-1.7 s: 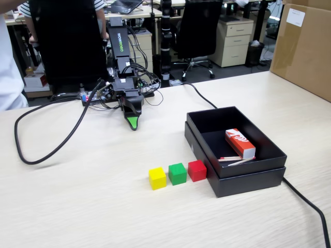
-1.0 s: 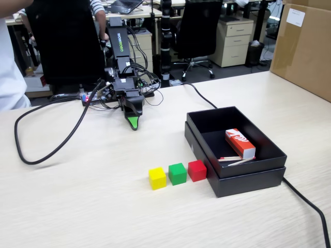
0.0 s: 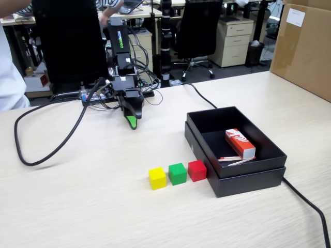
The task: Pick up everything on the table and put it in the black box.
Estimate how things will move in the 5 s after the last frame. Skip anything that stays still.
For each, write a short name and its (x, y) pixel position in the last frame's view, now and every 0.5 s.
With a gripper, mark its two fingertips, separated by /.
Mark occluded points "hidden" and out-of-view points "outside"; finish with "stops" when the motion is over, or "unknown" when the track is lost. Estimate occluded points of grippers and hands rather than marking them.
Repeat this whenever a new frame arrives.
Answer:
yellow cube: (157, 178) (157, 178) (157, 178) (157, 178) (157, 178) (156, 176) (169, 126) (209, 115) (217, 123) (215, 132) (213, 142)
black robot gripper: (133, 128)/(139, 118) (137, 128)/(143, 125) (144, 135)/(152, 138) (156, 162)/(167, 169) (156, 173)/(164, 182) (155, 175)/(158, 184) (166, 126)/(172, 135) (206, 115)/(217, 121) (207, 116)/(220, 118) (197, 115)/(211, 113) (187, 115)/(202, 109)

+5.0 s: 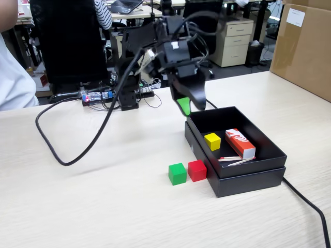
green cube: (177, 174) (176, 173) (174, 172) (173, 171) (193, 148) (213, 126) (216, 128) (221, 140) (226, 147) stops
black robot gripper: (187, 115)/(202, 109) (182, 134)/(193, 133) (177, 153)/(184, 157) (171, 172)/(175, 181) (190, 149)/(197, 156) (210, 126)/(219, 132) (211, 126)/(227, 134) (208, 126)/(226, 131) (194, 130)/(209, 130) (186, 145)/(199, 149) (188, 163)/(202, 175)

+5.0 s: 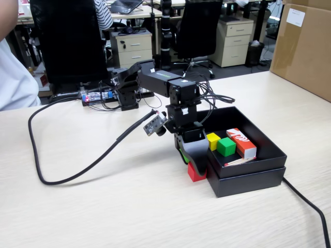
red cube: (197, 171) (194, 154) (199, 125) (212, 111) (217, 135) stops
black robot gripper: (188, 163)/(202, 175) (188, 152)/(197, 161) (194, 127)/(202, 134) (206, 114)/(216, 119) (209, 134)/(226, 142) (198, 100)/(219, 92) (168, 98)/(182, 91) (134, 106)/(139, 104) (135, 121)/(140, 113) (136, 128)/(141, 116) (137, 129)/(142, 115)

